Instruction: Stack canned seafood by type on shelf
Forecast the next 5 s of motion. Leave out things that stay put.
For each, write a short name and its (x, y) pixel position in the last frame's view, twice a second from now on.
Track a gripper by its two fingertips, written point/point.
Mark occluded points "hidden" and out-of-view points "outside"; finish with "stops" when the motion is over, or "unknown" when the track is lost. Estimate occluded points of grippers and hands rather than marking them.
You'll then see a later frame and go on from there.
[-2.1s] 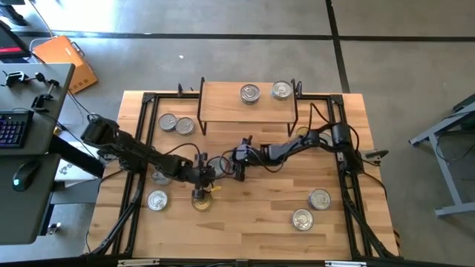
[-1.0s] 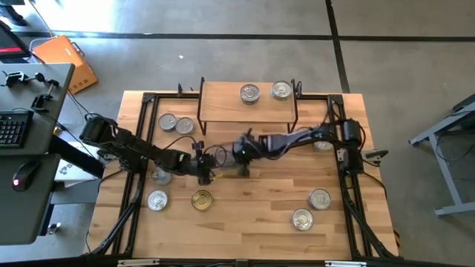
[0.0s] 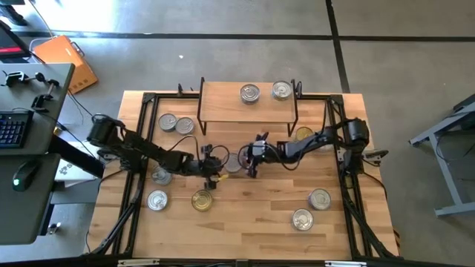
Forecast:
silver can with blue label: (232, 163) (226, 166) (226, 165) (226, 165) (226, 165) (228, 164) (225, 164) (222, 163) (221, 158) (221, 152) (225, 156)
robot's left gripper: (222, 166)/(222, 166) (213, 164)/(213, 164) (229, 175)/(228, 180) (228, 173)/(228, 177) (223, 170)/(223, 175) (225, 171)/(224, 175) (223, 172)/(223, 172) (221, 173)/(221, 173) (220, 160)/(220, 160) (221, 122)/(221, 122) (216, 149)/(216, 149)
robot's right gripper: (241, 159)/(241, 158) (244, 175)/(244, 175) (241, 174)/(241, 174) (240, 174)/(240, 173) (240, 174)/(240, 173) (240, 173)/(240, 173) (240, 173)/(240, 172) (241, 170)/(241, 169) (247, 170)/(247, 169) (248, 170)/(248, 169) (245, 173)/(245, 169)

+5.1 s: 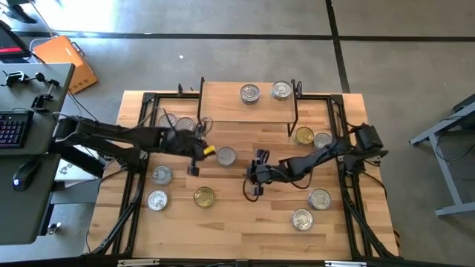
robot's left gripper: (215, 153)/(215, 153) (212, 161)/(212, 161) (215, 159)/(215, 159) (208, 156)/(208, 156) (218, 165)/(218, 165) (219, 168)/(219, 170) (221, 164)/(220, 171) (225, 162)/(224, 169) (226, 166)/(225, 169) (228, 169)/(228, 169) (230, 169)/(230, 169)
robot's right gripper: (243, 174)/(244, 167) (237, 164)/(237, 153) (235, 175)/(234, 165) (236, 185)/(235, 174) (231, 173)/(230, 167) (228, 168)/(228, 167) (224, 167)/(224, 167) (224, 167)/(224, 167) (246, 172)/(246, 172) (252, 174)/(252, 171) (243, 173)/(241, 163)

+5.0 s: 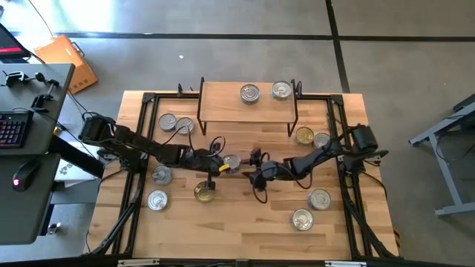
silver can with blue label: (231, 164) (233, 163) (234, 167) (233, 170) (233, 171) (234, 173) (235, 175) (237, 175) (243, 166) (242, 165) (234, 159)
robot's left gripper: (230, 169)/(230, 169) (230, 169)/(230, 169) (231, 169)/(230, 173) (232, 162)/(230, 172) (229, 166)/(229, 172) (233, 170)/(232, 177) (233, 177)/(231, 184) (234, 168)/(233, 179) (243, 160)/(242, 172) (246, 162)/(244, 172) (241, 162)/(240, 168)
robot's right gripper: (243, 173)/(241, 163) (236, 167)/(235, 161) (240, 172)/(239, 166) (237, 171)/(237, 165) (242, 176)/(242, 163) (246, 179)/(247, 166) (236, 189)/(237, 174) (242, 178)/(243, 172) (247, 171)/(248, 165) stops

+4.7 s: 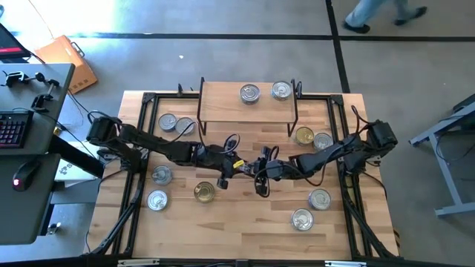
silver can with blue label: (243, 165) (229, 155) (223, 121) (219, 101) (219, 102) (218, 98) (217, 94) (215, 90) stops
robot's left gripper: (246, 163)/(245, 170) (232, 149)/(231, 155) (223, 101)/(223, 107) (224, 99)/(224, 110) (219, 93)/(221, 103) (218, 97)/(218, 98) (214, 89)/(214, 90) (213, 90)/(213, 90) (210, 85)/(210, 85) (218, 113)/(218, 113) (211, 135)/(211, 135)
robot's right gripper: (245, 172)/(246, 166) (251, 173)/(253, 163) (250, 173)/(253, 162) (250, 173)/(253, 162) (250, 172)/(253, 161) (249, 169)/(252, 159) (250, 168)/(253, 157) (251, 166)/(255, 155) (259, 156)/(263, 145) (275, 113)/(278, 107) (277, 96)/(279, 94)

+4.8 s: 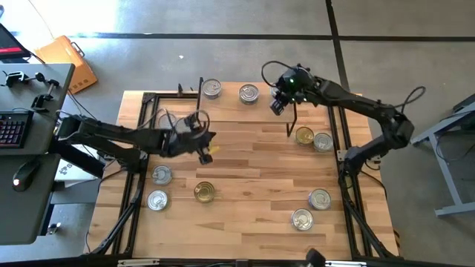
robot's left gripper: (215, 132)/(215, 132) (210, 137)/(210, 137) (210, 137)/(210, 137) (210, 137)/(210, 137) (211, 137)/(211, 137) (211, 138)/(211, 138) (211, 141)/(211, 141) (207, 150)/(207, 150) (220, 163)/(220, 163) (233, 172)/(233, 172) (236, 178)/(236, 178)
robot's right gripper: (274, 98)/(276, 95) (285, 92)/(288, 90) (279, 94)/(282, 92) (275, 89)/(277, 87) (250, 97)/(252, 94) (250, 94)/(252, 92) (248, 90)/(250, 88) (247, 158)/(247, 157) (252, 186)/(252, 186) (253, 186)/(253, 186) (252, 179)/(252, 179)

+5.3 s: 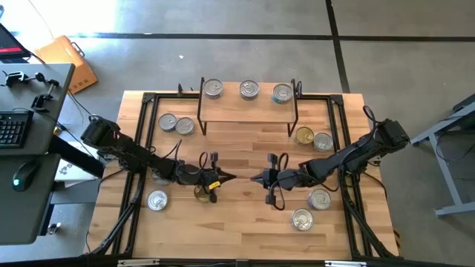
silver pull-tab can: (162, 175) (162, 175) (162, 175) (162, 175) hidden hidden (211, 166) (216, 164) (225, 164) (233, 165) (235, 166)
robot's left gripper: (236, 177)/(236, 177) (235, 178)/(235, 178) (234, 174)/(234, 174) (185, 167)/(185, 167) (170, 174)/(170, 174) (205, 164)/(205, 164) (204, 173)/(202, 179) (207, 172)/(206, 174) (227, 171)/(227, 171) (232, 169)/(232, 169) (232, 169)/(232, 169)
robot's right gripper: (252, 178)/(252, 178) (251, 176)/(251, 175) (268, 176)/(269, 167) (267, 177)/(269, 168) (267, 177)/(268, 168) (264, 178)/(265, 169) (263, 177)/(264, 168) (261, 177)/(263, 168) (252, 180)/(251, 171) (244, 178)/(242, 165) (234, 174)/(232, 165)

